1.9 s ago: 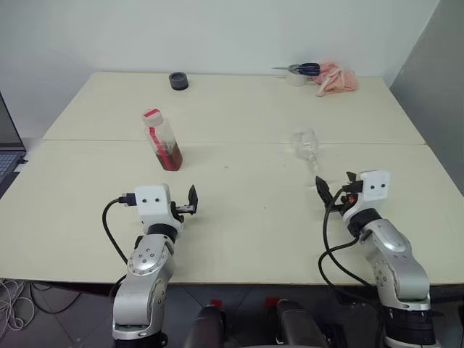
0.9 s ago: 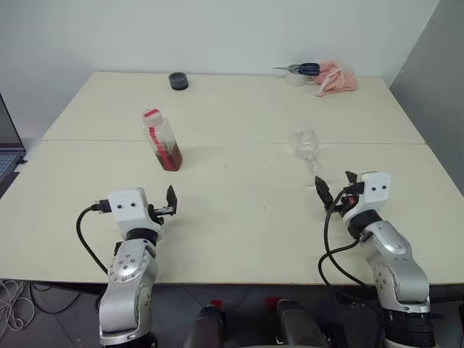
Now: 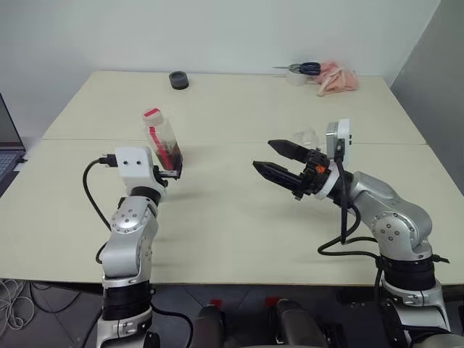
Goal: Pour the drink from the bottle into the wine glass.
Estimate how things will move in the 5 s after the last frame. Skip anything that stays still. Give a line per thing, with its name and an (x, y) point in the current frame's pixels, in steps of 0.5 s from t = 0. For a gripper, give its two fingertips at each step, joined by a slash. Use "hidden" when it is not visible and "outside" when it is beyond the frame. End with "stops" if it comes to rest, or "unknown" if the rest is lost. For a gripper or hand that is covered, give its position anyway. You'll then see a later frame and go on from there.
clear bottle with amber drink: (163, 143) (163, 143) (163, 143) (165, 142) (177, 137) (219, 142) (230, 150) (231, 157) (184, 149) (176, 150) (176, 150)
white bottle cap with red tape: (152, 117) (152, 117) (152, 117) (155, 116) (168, 110) (213, 113) (226, 121) (228, 128) (175, 123) (166, 125) (166, 125)
left gripper: (137, 159)/(180, 154) (133, 152)/(177, 147) (134, 140)/(176, 135) (145, 132)/(175, 129) (164, 123)/(188, 123) (208, 125)/(232, 131) (220, 132)/(246, 140) (222, 139)/(248, 147) (169, 136)/(194, 135) (162, 137)/(187, 135) (153, 139)/(192, 136)
right gripper: (252, 162)/(268, 142) (252, 160)/(268, 141) (253, 158)/(271, 142) (255, 155)/(274, 140) (254, 149)/(274, 134) (246, 135)/(269, 119) (244, 130)/(268, 113) (242, 128)/(266, 111) (249, 131)/(273, 116) stops

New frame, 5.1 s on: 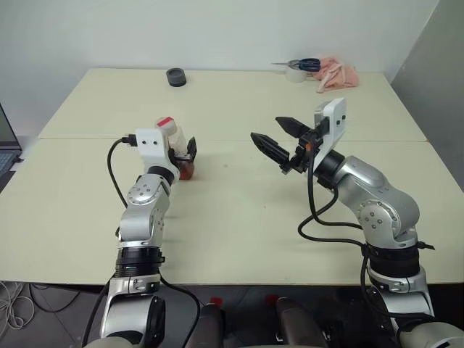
clear bottle with amber drink: (176, 150) (176, 150) (178, 150) (195, 151) (232, 158) (239, 158) (241, 161) (239, 165) (233, 177) (229, 180) (236, 173)
white bottle cap with red tape: (166, 125) (166, 125) (170, 125) (189, 125) (231, 131) (239, 130) (241, 133) (240, 137) (235, 148) (231, 152) (237, 144)
left gripper: (152, 140)/(194, 136) (152, 136)/(195, 133) (162, 134)/(187, 132) (181, 133)/(207, 134) (224, 138)/(249, 146) (231, 138)/(256, 147) (233, 141)/(258, 150) (233, 144)/(257, 155) (232, 154)/(253, 170) (231, 157)/(250, 174) (233, 151)/(255, 166)
right gripper: (251, 133)/(276, 117) (251, 133)/(276, 118) (251, 134)/(276, 120) (248, 138)/(273, 123) (244, 125)/(270, 108) (228, 136)/(253, 119) (225, 137)/(246, 121) (234, 132)/(246, 122) (252, 148)/(261, 127) (261, 152)/(273, 126) (243, 142)/(258, 124)

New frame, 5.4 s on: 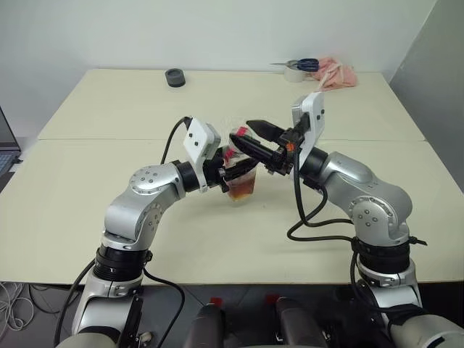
clear bottle with amber drink: (241, 167) (241, 168) (242, 169) (243, 168) (245, 168) (243, 178) (238, 180) (240, 171) (240, 168) stops
white bottle cap with red tape: (241, 138) (242, 139) (244, 140) (246, 139) (248, 139) (243, 146) (239, 148) (239, 139) stops
left gripper: (236, 146)/(260, 159) (236, 147)/(261, 160) (237, 149)/(261, 162) (238, 149)/(262, 162) (240, 149)/(263, 162) (240, 156)/(264, 175) (240, 156)/(260, 179) (235, 149)/(261, 165) (234, 147)/(260, 161) stops
right gripper: (229, 134)/(246, 122) (231, 134)/(244, 123) (230, 140)/(245, 124) (229, 141)/(247, 123) (230, 139)/(244, 125) (226, 151)/(233, 133) (248, 166)/(249, 136) (236, 145)/(255, 119) (229, 133)/(246, 116) (230, 123)/(235, 118) (231, 127)/(237, 120)

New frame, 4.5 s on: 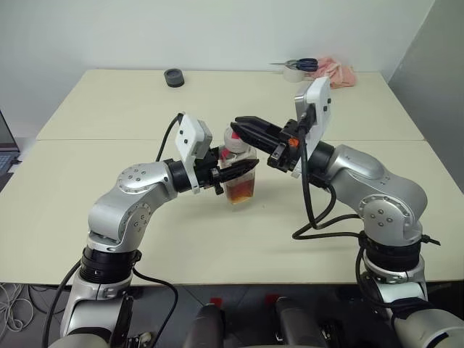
clear bottle with amber drink: (239, 167) (239, 167) (240, 165) (242, 167) (242, 183) (238, 183) (237, 183) (231, 167) (233, 164) (236, 166) (235, 168)
white bottle cap with red tape: (236, 137) (238, 137) (239, 134) (241, 135) (241, 147) (237, 148) (236, 147) (228, 134) (230, 131) (234, 133) (232, 136)
left gripper: (233, 146)/(260, 159) (233, 146)/(260, 160) (233, 145)/(260, 158) (236, 146)/(262, 161) (244, 158)/(265, 181) (242, 158)/(262, 183) (240, 157)/(260, 181) (226, 145)/(252, 161) (227, 142)/(254, 157) (231, 144)/(257, 159) (231, 146)/(257, 162)
right gripper: (230, 123)/(235, 118) (231, 127)/(237, 120) (219, 134)/(235, 117) (221, 135)/(233, 118) (230, 158)/(228, 130) (234, 174)/(231, 133) (228, 166)/(227, 126) (222, 159)/(236, 123) (217, 146)/(237, 115) (215, 136)/(236, 108) (233, 141)/(251, 112)

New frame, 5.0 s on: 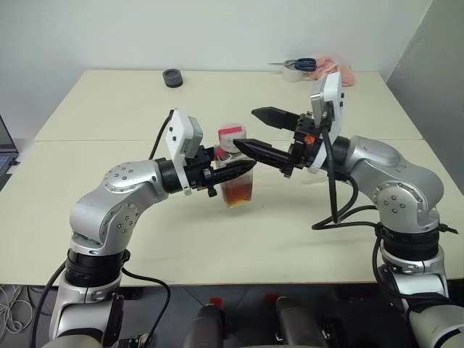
clear bottle with amber drink: (235, 168) (236, 168) (237, 169) (234, 165) (235, 169) (234, 175) (231, 174) (231, 173) (223, 171) (183, 162) (142, 152)
white bottle cap with red tape: (232, 136) (233, 136) (234, 136) (231, 130) (249, 101) (292, 128) (324, 183) (328, 187) (330, 187) (334, 191) (338, 196)
left gripper: (231, 146)/(257, 162) (231, 147)/(258, 162) (232, 147)/(258, 162) (229, 143)/(257, 157) (231, 147)/(258, 162) (230, 153)/(256, 168) (227, 152)/(253, 166) (228, 152)/(254, 165) (218, 150)/(245, 162) (172, 143)/(198, 149) (125, 136)/(152, 135)
right gripper: (233, 141)/(251, 112) (227, 142)/(242, 116) (222, 142)/(234, 120) (217, 134)/(227, 116) (234, 107)/(246, 87) (279, 131)/(293, 117) (313, 181)/(329, 175) (305, 187)/(333, 181) stops

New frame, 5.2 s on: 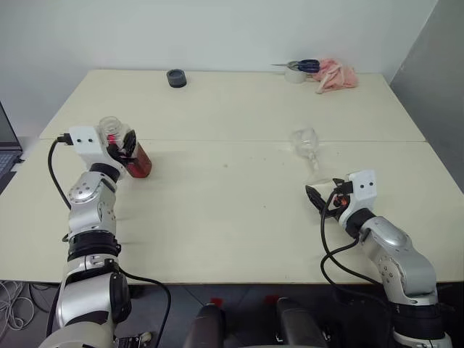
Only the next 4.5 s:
clear wine glass: (308, 154) (308, 154) (307, 154) (304, 154) (304, 154) (304, 154) (304, 154) (300, 151) (267, 137) (238, 125)
left gripper: (107, 133)/(133, 130) (104, 158)/(147, 154) (123, 178)/(163, 180) (201, 178)/(225, 198) (202, 182)/(227, 201) (203, 186)/(228, 204) (201, 189)/(227, 206) (200, 189)/(226, 206) (185, 205)/(214, 217) (169, 220)/(202, 228)
right gripper: (305, 185)/(333, 178) (305, 185)/(333, 178) (306, 174)/(334, 165) (310, 120)/(339, 104) (304, 137)/(330, 122) (299, 154)/(320, 140) (298, 163)/(316, 151) (298, 161)/(308, 153) (267, 154)/(276, 148) (238, 148)/(246, 144)

